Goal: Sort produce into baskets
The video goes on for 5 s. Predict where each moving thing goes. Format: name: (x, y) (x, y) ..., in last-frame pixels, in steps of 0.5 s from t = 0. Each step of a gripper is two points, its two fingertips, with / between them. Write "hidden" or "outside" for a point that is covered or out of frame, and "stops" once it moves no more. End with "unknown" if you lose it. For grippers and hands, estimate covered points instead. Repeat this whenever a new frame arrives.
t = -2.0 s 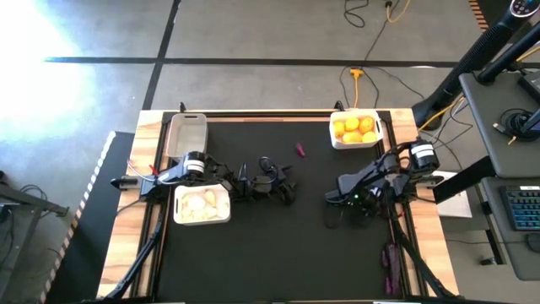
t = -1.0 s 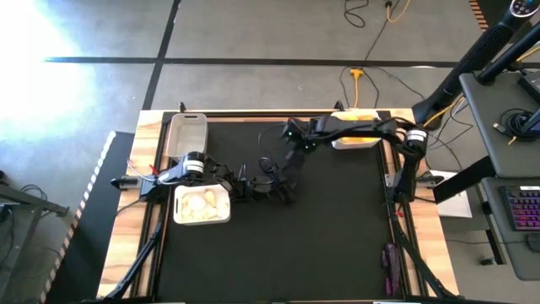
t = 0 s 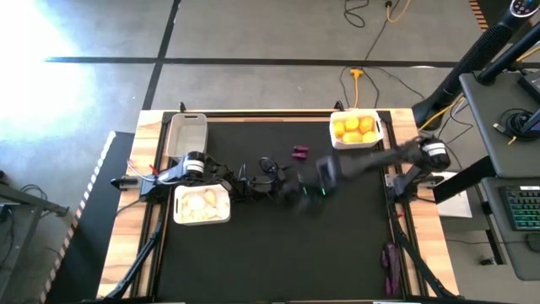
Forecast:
long purple eggplant: (393, 267) (393, 267) (394, 267) (395, 267) (393, 267) (389, 263) (379, 245) (378, 248) (378, 254) stops
small purple eggplant: (385, 258) (385, 258) hidden hidden hidden hidden hidden (325, 242) (325, 243) hidden hidden
right gripper: (297, 199)/(300, 189) (358, 255)/(365, 245) (381, 268)/(390, 259) (387, 263)/(398, 257) (385, 261)/(396, 256) (379, 258)/(389, 253) (364, 245)/(370, 236) (349, 236)/(359, 224) (346, 236)/(359, 224) (349, 250)/(359, 237) (361, 260)/(367, 247)

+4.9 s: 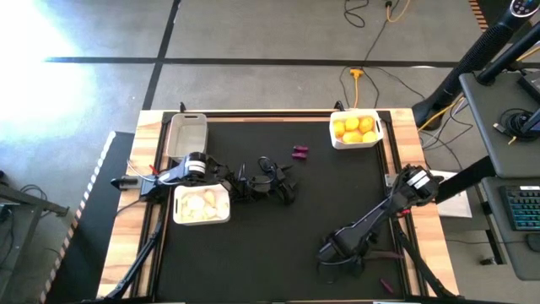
long purple eggplant: (379, 254) (375, 255) (339, 195) (286, 166) (284, 165) stops
white basket of pale produce: (202, 204) (202, 204) (198, 205) (187, 206) stops
left gripper: (293, 165)/(299, 182) (293, 165)/(299, 182) (290, 167)/(294, 184) (272, 162)/(279, 179) (270, 165)/(279, 181) (269, 164)/(281, 180) (269, 164)/(281, 179) (268, 164)/(279, 179) (267, 164)/(277, 180) stops
right gripper: (361, 262)/(367, 247) (361, 255)/(366, 247) (325, 197)/(328, 188) (282, 171)/(284, 162) (279, 169)/(282, 160) (285, 178)/(288, 163) (319, 244)/(330, 236) (310, 225)/(319, 217) (301, 205)/(308, 199) (292, 186)/(297, 181) (291, 156)/(296, 151)

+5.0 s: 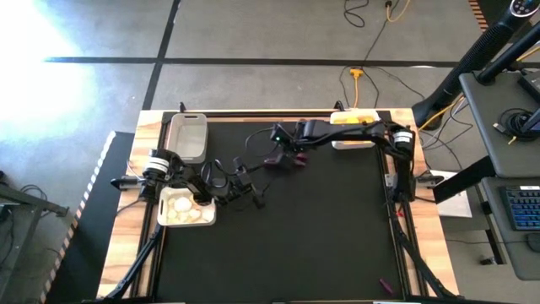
right gripper: (291, 156)/(296, 151) (289, 155)/(299, 147) (298, 179)/(306, 171) (344, 267)/(354, 258) (377, 289)/(389, 279) (381, 288)/(390, 281) (379, 286)/(385, 281) (356, 271)/(363, 267) (306, 213)/(313, 209) (286, 163)/(293, 160) (284, 153)/(293, 149)

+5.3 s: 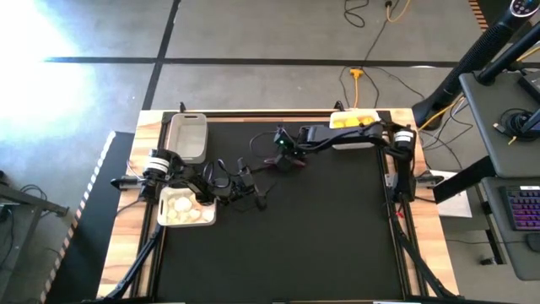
long purple eggplant: (284, 162) (284, 162) (284, 162) (284, 162) (285, 163) (286, 165) (243, 154) hidden hidden hidden (181, 140)
left gripper: (270, 166)/(277, 182) (269, 170)/(275, 185) (274, 165)/(277, 181) (281, 158)/(280, 174) (281, 158)/(281, 172) (279, 161)/(280, 171) (238, 151)/(239, 160) (201, 144)/(204, 152) (182, 141)/(190, 146) (182, 139)/(194, 143) (200, 138)/(213, 145)
right gripper: (283, 152)/(294, 147) (303, 180)/(313, 173) (303, 197)/(309, 190) (297, 211)/(300, 204) (296, 213)/(297, 207) (295, 213)/(297, 206) (292, 209)/(293, 202) (287, 205)/(288, 200) (283, 209)/(284, 204) (283, 212)/(283, 207) (287, 209)/(288, 204)

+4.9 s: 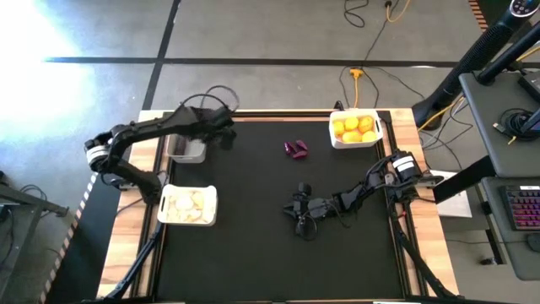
small purple eggplant: (288, 149) (288, 149) (288, 142) (288, 135) stops
left gripper: (186, 137)/(202, 142) (257, 144)/(261, 158) (272, 142)/(276, 158) (288, 141)/(292, 159) (296, 142)/(299, 159) (300, 145)/(300, 160) (299, 148)/(301, 160) (299, 150)/(301, 159) (295, 149)/(298, 157) (262, 145)/(266, 151) (212, 140)/(218, 144)
right gripper: (283, 212)/(283, 207) (305, 199)/(306, 190) (314, 193)/(315, 186) (323, 187)/(323, 182) stops

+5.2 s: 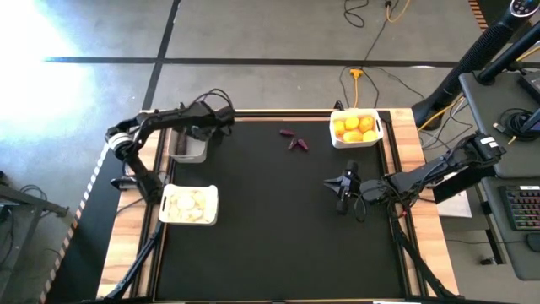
left gripper: (192, 138)/(198, 141) (189, 134)/(200, 139) (218, 135)/(228, 143) (275, 141)/(279, 152) (293, 143)/(297, 155) (295, 142)/(299, 153) (294, 142)/(298, 154) (292, 144)/(295, 156) (294, 144)/(300, 155) (298, 144)/(305, 154) (299, 144)/(305, 152)

